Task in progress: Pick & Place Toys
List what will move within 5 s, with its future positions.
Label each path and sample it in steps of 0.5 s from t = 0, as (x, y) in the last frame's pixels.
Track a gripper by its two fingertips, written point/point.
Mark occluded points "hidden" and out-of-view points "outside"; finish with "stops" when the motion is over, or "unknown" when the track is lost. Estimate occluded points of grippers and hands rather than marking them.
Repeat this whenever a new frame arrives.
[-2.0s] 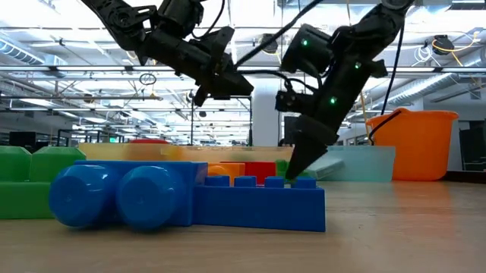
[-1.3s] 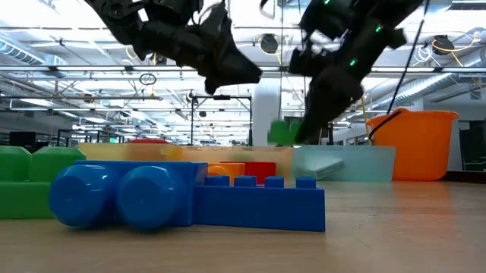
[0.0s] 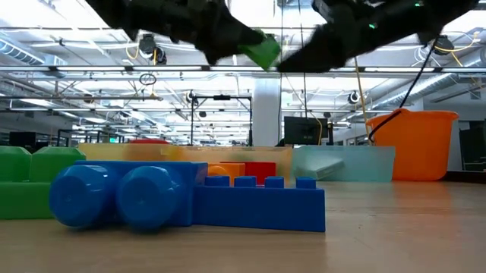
small green block: (258, 50) (238, 97) (218, 140) hidden hidden hidden hidden hidden hidden hidden hidden
red block: (249, 174) (249, 174) (249, 174) (249, 174) (249, 174) (250, 175) (253, 175) (274, 130) (290, 90) (281, 75) (273, 66)
robot's left gripper: (261, 47)/(263, 39) (236, 89)/(241, 86) (219, 137)/(226, 135) (211, 109)/(226, 103) (218, 81)/(229, 69) (224, 72)/(234, 58) (224, 72)/(234, 57) (246, 65)/(257, 47) (270, 87)/(280, 63) (302, 92)/(311, 66) (299, 78)/(302, 65)
robot's right gripper: (279, 78)/(279, 80) (314, 74)/(313, 79) (314, 86)/(315, 89) (313, 84)/(315, 89) (271, 100)/(265, 110) (249, 186)/(242, 181) (249, 197)/(244, 192) (288, 155)/(284, 150) (288, 97)/(290, 90) (285, 87)/(288, 80) (287, 88)/(293, 78)

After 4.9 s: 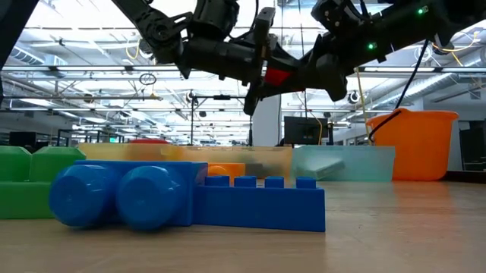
red block: (279, 76) (257, 62) (255, 99) (264, 128) (273, 150) (276, 159) stops
long dark blue block: (259, 206) (259, 206) (259, 206) (259, 206) (259, 206) (259, 206) (259, 206) (258, 206) (257, 202) (267, 165) (285, 70)
robot's left gripper: (304, 83)/(308, 70) (266, 43)/(270, 34) (268, 120)/(275, 116) (265, 134)/(276, 129) (254, 112)/(264, 100) (207, 38)/(204, 19) (164, 34)/(153, 12) stops
robot's right gripper: (285, 89)/(289, 79) (295, 78)/(303, 68) (298, 84)/(301, 80) (299, 88)/(303, 84) (300, 88)/(303, 84) (299, 76)/(301, 76) (294, 56)/(282, 81) (318, 163)/(279, 173) (292, 222)/(276, 205) (319, 166)/(304, 167) (313, 78)/(308, 79)

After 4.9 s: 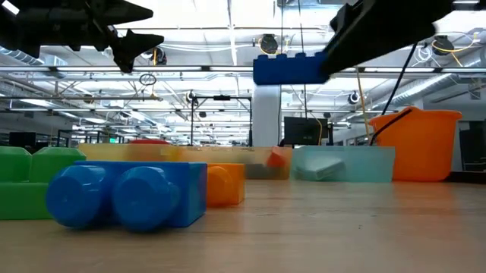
long dark blue block: (292, 70) (257, 70) (249, 67) (242, 64) (241, 59) (241, 52) (244, 50) (245, 67) (229, 79) (219, 113) (211, 143)
robot's left gripper: (164, 36)/(153, 12) (165, 30)/(154, 10) (185, 45)/(187, 29) (221, 68)/(222, 46) (231, 61)/(231, 34) (237, 55)/(239, 22) (257, 53)/(261, 25) (255, 62)/(256, 53) (239, 75)/(241, 69) (223, 111)/(227, 108) (216, 140)/(221, 138)
robot's right gripper: (319, 79)/(313, 82) (275, 82)/(274, 79) (254, 82)/(256, 78) (251, 76)/(253, 72) (251, 71)/(253, 67) (256, 62)/(258, 59) (261, 64)/(263, 60) (257, 68)/(260, 66) (265, 111)/(269, 107) (270, 114)/(271, 114) (280, 118)/(282, 118)

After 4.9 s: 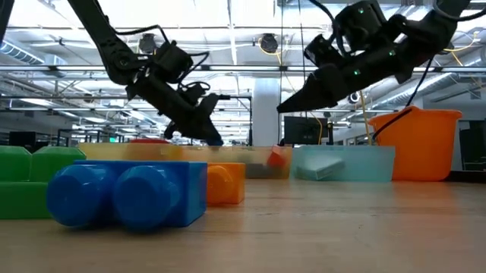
long dark blue block: (213, 141) (204, 153) (201, 157) stops
large blue two-stud block: (127, 196) (127, 196) (127, 196) (127, 196) (127, 196) (128, 196) (142, 196) stops
large green two-stud block: (34, 184) (34, 184) (34, 184) (34, 184) (34, 184) (40, 184) (68, 183) (94, 181) (117, 180) (131, 180) (144, 179)
robot's left gripper: (216, 139)/(221, 137) (203, 139)/(224, 134) (211, 100)/(225, 91) (219, 79)/(230, 63) (222, 52)/(222, 16) (98, 37)/outside (38, 157)/outside (115, 140)/(72, 127) (114, 181)/(70, 187) (142, 189)/(111, 194) (150, 188)/(133, 188)
robot's right gripper: (278, 114)/(279, 115) (282, 121)/(284, 122) (281, 119)/(283, 121) (278, 96)/(277, 100) (288, 51)/(280, 66) (299, 34)/(288, 51) (299, 32)/(288, 50) (300, 35)/(289, 53) (301, 46)/(290, 60) (293, 59)/(286, 66) (281, 30)/(279, 40)

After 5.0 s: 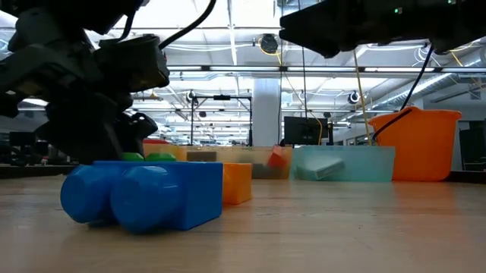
large green two-stud block: (144, 179) (182, 129) (214, 90) (216, 95) (215, 100) (227, 101) (251, 112) (260, 147) (251, 156) stops
robot's left gripper: (150, 188)/(133, 188) (188, 111)/(186, 101) (215, 99)/(215, 92) (216, 105)/(215, 100) (217, 106)/(217, 102) (225, 77)/(229, 63) (222, 48)/(227, 30) (223, 64)/(228, 47) (199, 108)/(194, 89) (185, 163)/(181, 160) (192, 169)/(193, 172)
robot's right gripper: (281, 30)/(279, 40) (282, 62)/(280, 69) (251, 85)/(251, 98) (219, 94)/(220, 102) (222, 104)/(222, 107) (232, 106)/(233, 110) (257, 118)/(261, 119) (264, 134)/(271, 135) (263, 111)/(270, 115) (264, 92)/(269, 98) (265, 93)/(270, 99)

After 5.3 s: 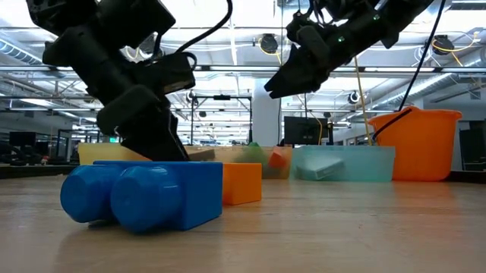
light blue block: hidden hidden hidden hidden hidden (231, 145) (234, 104) (216, 117) (210, 144) hidden hidden
robot's left gripper: (195, 168)/(193, 173) (212, 158)/(210, 158) (209, 161)/(198, 169) (218, 180)/(213, 190) (227, 178)/(223, 188) (232, 169)/(232, 171) (234, 97)/(235, 98) (217, 115)/(219, 115) (208, 127)/(217, 126) (231, 88)/(236, 77) (221, 114)/(186, 104)
robot's right gripper: (267, 93)/(271, 100) (268, 92)/(271, 99) (268, 92)/(271, 99) (268, 91)/(271, 98) (268, 91)/(271, 98) (268, 91)/(271, 98) (269, 92)/(271, 99) (269, 93)/(272, 100) (270, 95)/(273, 101) (281, 84)/(283, 92) (282, 73)/(282, 83)

